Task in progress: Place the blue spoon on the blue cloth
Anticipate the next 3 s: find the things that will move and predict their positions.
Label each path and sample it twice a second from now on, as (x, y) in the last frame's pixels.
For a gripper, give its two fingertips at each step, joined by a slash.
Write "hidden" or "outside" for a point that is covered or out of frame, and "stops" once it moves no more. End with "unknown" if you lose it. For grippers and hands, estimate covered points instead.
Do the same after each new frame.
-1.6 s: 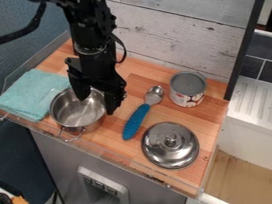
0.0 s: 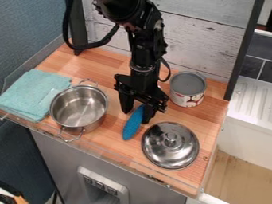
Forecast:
blue-handled spoon: (142, 112) (119, 94) (96, 76) (73, 71) (50, 75) (33, 81) (35, 90)
black robot gripper: (126, 113)/(145, 123) (107, 96)/(123, 104) (88, 79)/(100, 84) (67, 75)/(78, 79) (43, 79)/(55, 84) (23, 82)/(37, 88) (17, 80)/(39, 89)

